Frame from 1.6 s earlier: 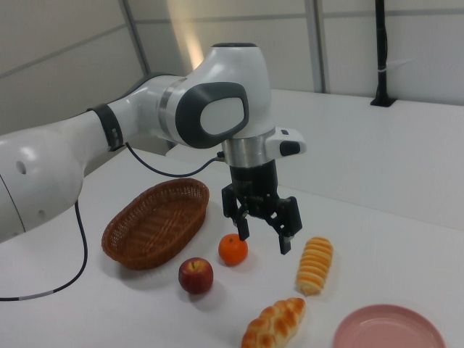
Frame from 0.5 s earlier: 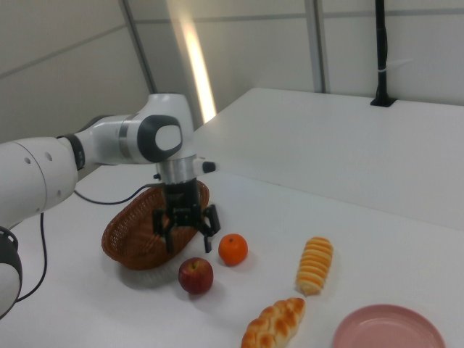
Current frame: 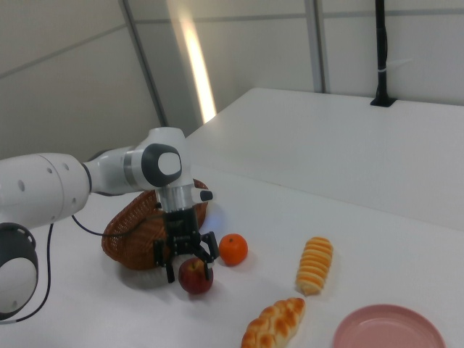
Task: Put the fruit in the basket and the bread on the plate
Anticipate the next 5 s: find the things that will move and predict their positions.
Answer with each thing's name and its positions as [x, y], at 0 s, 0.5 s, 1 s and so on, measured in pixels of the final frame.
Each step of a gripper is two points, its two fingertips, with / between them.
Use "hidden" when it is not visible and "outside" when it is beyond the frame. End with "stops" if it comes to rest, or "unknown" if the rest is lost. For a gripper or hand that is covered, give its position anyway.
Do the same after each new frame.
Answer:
red apple: [196, 276] [195, 269] [193, 262] [186, 254] [169, 244] [156, 236] [155, 232] [154, 228] hidden hidden hidden
striped bread roll: [315, 265] [315, 265] [315, 265] [315, 265] [315, 265] [315, 265] [315, 265] [315, 265] [319, 266] [324, 266] [353, 299]
gripper: [208, 279]/[174, 282] [209, 282]/[176, 286] [204, 274]/[175, 280] [205, 225]/[176, 229] [167, 221]/[142, 228] [183, 232]/[156, 239] [250, 226]/[221, 223] [304, 252]/[274, 248] [332, 269]/[305, 267] [333, 269]/[321, 267] [397, 312]/[385, 307]

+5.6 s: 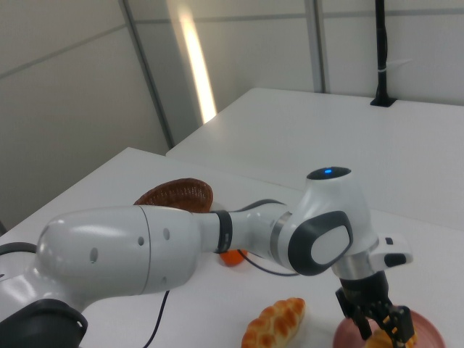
red apple: hidden hidden [162, 228] [163, 229] [163, 229] [161, 230] [156, 230] [151, 231] stops
orange: [233, 249] [233, 249] [233, 249] [233, 249] [233, 249] [225, 243] [200, 226] [180, 212] [183, 217] [187, 221] [188, 223]
gripper: outside/[370, 340] [354, 288]/[319, 274] [266, 241]/[235, 235] [239, 244]/[210, 241] [249, 250]/[222, 249] [248, 245]/[226, 242] [197, 198]/[175, 195] [198, 216]/[178, 215] [208, 197]/[183, 192] [242, 243]/[209, 237] [272, 309]/[236, 306]

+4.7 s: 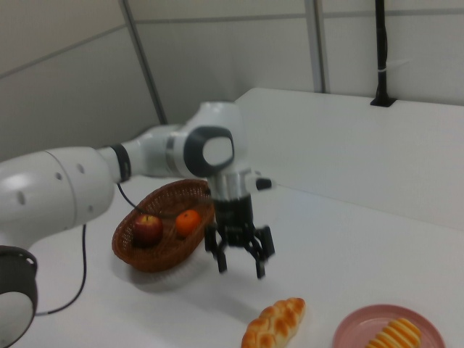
braided bread: [273, 326] [273, 326] [281, 327] [293, 327] [316, 327] [342, 327] [368, 327] [366, 324] [360, 322] stops
gripper: [261, 279]/[226, 274] [282, 318]/[245, 315] [288, 331]/[262, 330] [293, 329]/[283, 329] [325, 315]/[314, 312] [377, 327]/[365, 323] [382, 332]/[364, 326] [386, 317]/[347, 301] [368, 271]/[328, 252] [310, 243]/[271, 226] [287, 224]/[249, 211]

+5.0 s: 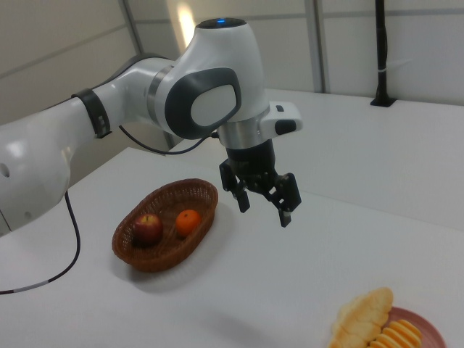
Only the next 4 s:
gripper: [286, 224]/[248, 211] [283, 223]/[246, 210] [272, 233]/[235, 219] [276, 238]/[239, 223] [273, 236]/[236, 221] [269, 240]/[232, 225] [267, 241]/[230, 226] stops

